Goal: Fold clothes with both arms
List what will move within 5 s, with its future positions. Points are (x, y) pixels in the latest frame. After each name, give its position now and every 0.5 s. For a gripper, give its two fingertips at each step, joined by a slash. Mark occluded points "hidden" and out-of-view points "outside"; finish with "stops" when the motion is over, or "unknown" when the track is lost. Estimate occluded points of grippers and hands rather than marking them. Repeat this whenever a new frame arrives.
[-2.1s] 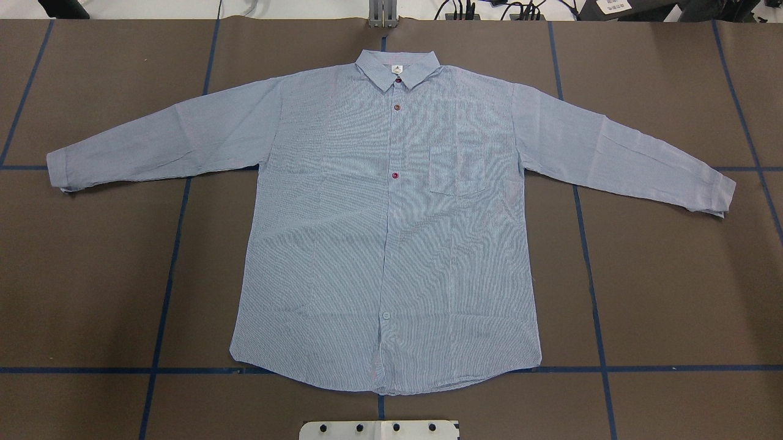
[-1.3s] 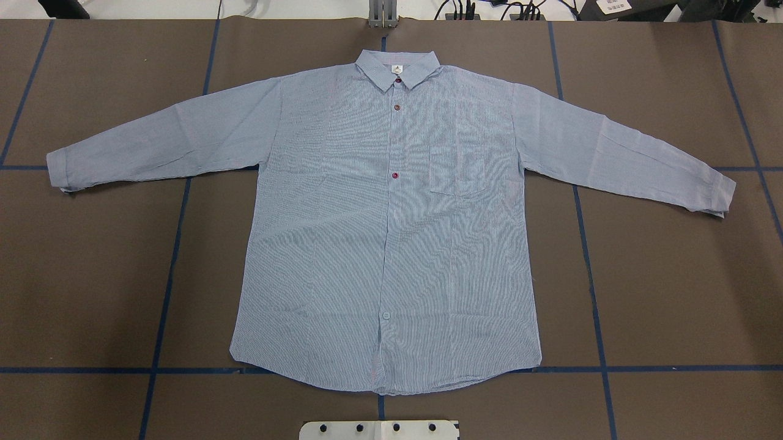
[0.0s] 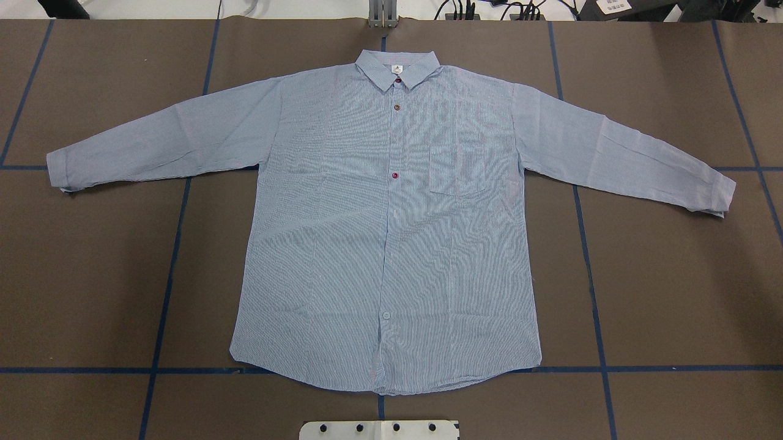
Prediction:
light blue striped shirt: (389, 215) (389, 215) (389, 215) (389, 215) (389, 215) (389, 215) (389, 215) (389, 215) (386, 215) (375, 215) (361, 217)
robot's right gripper: outside (754, 148)/outside (740, 181)/(773, 188) (726, 192)/(756, 198) (708, 198)/(735, 203) (712, 202)/(738, 207) (711, 204)/(734, 208) (713, 204)/(725, 206) (703, 192)/(703, 192) (612, 121)/(613, 121) (461, 75)/(462, 75)

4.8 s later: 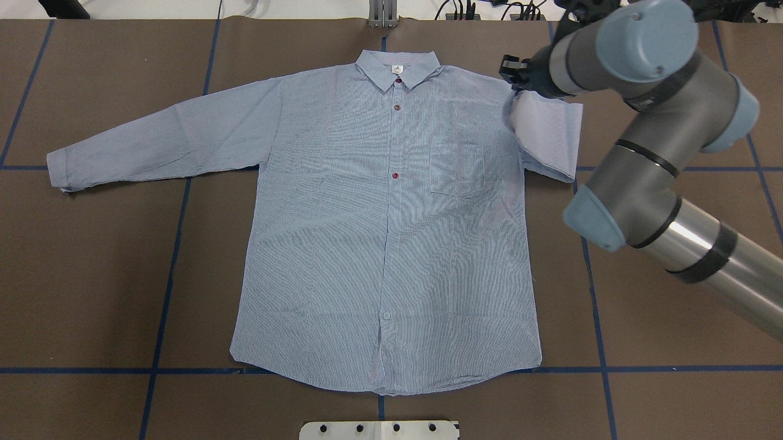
robot's left gripper: outside outside outside outside outside outside outside outside/(37, 128) (50, 165)/(83, 162) (53, 177)/(84, 174) (53, 178)/(82, 177)
robot's right gripper: (512, 85)/(513, 85) (393, 67)/(394, 67) (349, 89)/(350, 89) (330, 116)/(330, 117) (299, 121)/(306, 122) (264, 94)/(310, 98) (354, 93)/(407, 94) (486, 109)/(543, 101) (547, 114)/(604, 104) (556, 113)/(614, 103) (557, 113)/(614, 103)

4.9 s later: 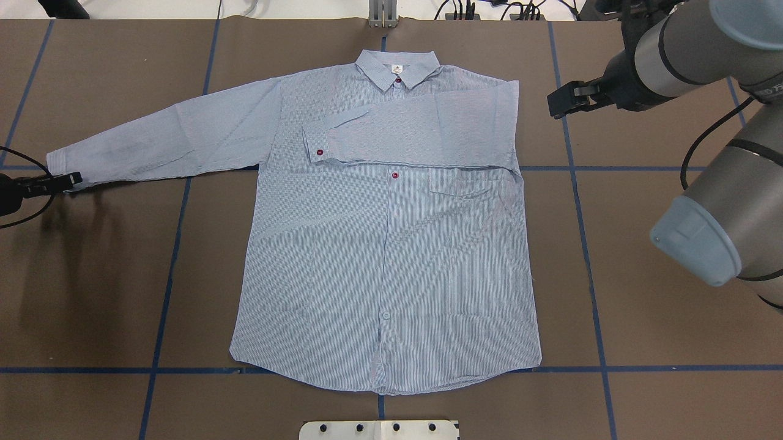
light blue striped shirt: (352, 220) (352, 220) (356, 220) (369, 221) (377, 223) (385, 225) stops
robot's left gripper: (52, 178)/(82, 177) (73, 173)/(74, 173) (90, 148)/(90, 148) (180, 92)/(181, 92) (305, 80)/(305, 80) (365, 77)/(366, 76) (404, 95)/(405, 95) (425, 139)/(426, 138) (450, 164)/(451, 164) (434, 172)/(478, 169) (352, 187)/(405, 195)
robot's right gripper: (557, 113)/(614, 103) (557, 113)/(614, 103) (555, 112)/(613, 102) (555, 111)/(613, 102) (557, 113)/(614, 104) (557, 113)/(614, 104) (557, 112)/(614, 104) (557, 113)/(614, 104) (556, 113)/(614, 105) (544, 119)/(601, 113) (467, 174)/(522, 178)

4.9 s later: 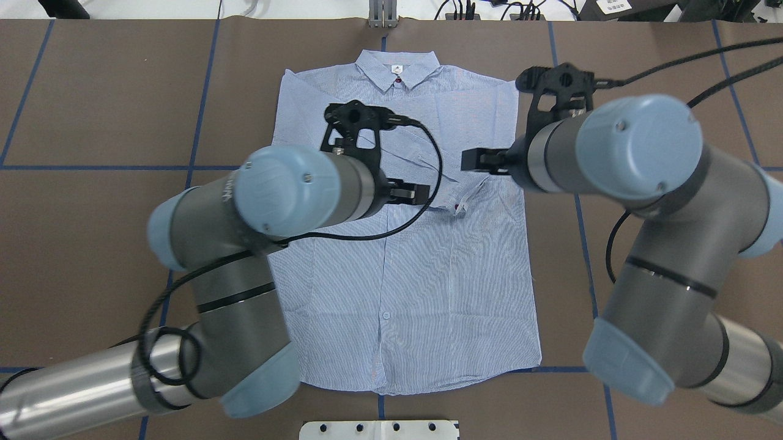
robot's left gripper: (364, 185)/(416, 192) (253, 215)/(302, 227) (181, 253)/(227, 260) (194, 303)/(238, 304) (211, 331)/(248, 332) (232, 341)/(258, 342) (234, 342)/(256, 343) stops
robot's right gripper: (475, 165)/(530, 169) (436, 266)/(492, 274) (470, 301)/(524, 308) (495, 303)/(546, 310) stops

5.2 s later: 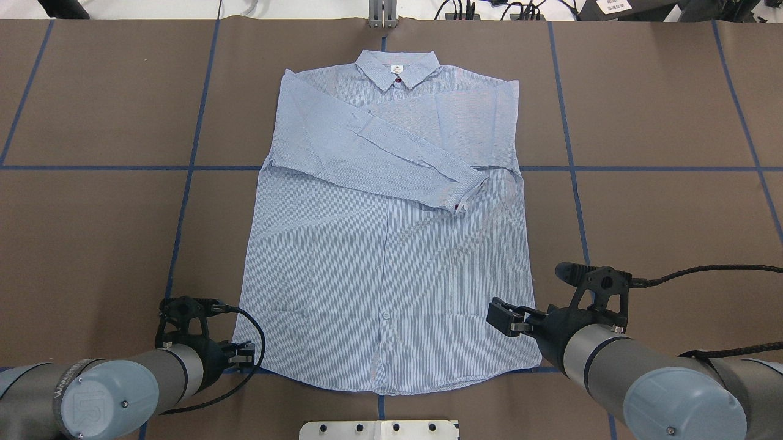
robot's left gripper: (229, 345)/(250, 346) (241, 348)/(244, 348) (244, 348)/(245, 348) (247, 347)/(247, 347) stops
robot's right gripper: (495, 303)/(546, 310) (496, 303)/(547, 310) (501, 306)/(550, 313) (520, 313)/(564, 318) (527, 332)/(559, 337) (530, 346)/(554, 351) (529, 357)/(552, 362) (525, 359)/(548, 364) (526, 359)/(547, 364) (531, 360)/(547, 364) (526, 362)/(540, 364)

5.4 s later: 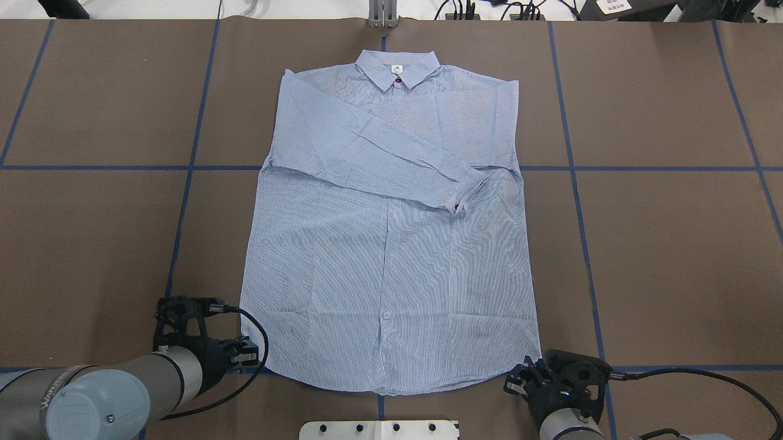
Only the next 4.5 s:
light blue striped shirt: (389, 229) (389, 229) (389, 229) (389, 229) (390, 229) (389, 236) (373, 269) (366, 274) (366, 228) (364, 199)
robot's left gripper: (247, 341)/(247, 341) (247, 341)/(247, 341) (248, 341)/(248, 341) (248, 341)/(249, 341) (249, 341)/(250, 341) (244, 347)/(245, 347) (205, 376)/(206, 376) (187, 321)/(188, 321) (225, 195)/(226, 195) (218, 112)/(219, 112)
robot's right gripper: (526, 361)/(537, 363) (530, 359)/(541, 361) (533, 359)/(544, 361) (535, 360)/(541, 362) (537, 360)/(537, 360) (524, 349)/(525, 349) (541, 362)/(542, 362) (541, 334)/(542, 334) (520, 250)/(520, 250) (505, 160)/(505, 160)

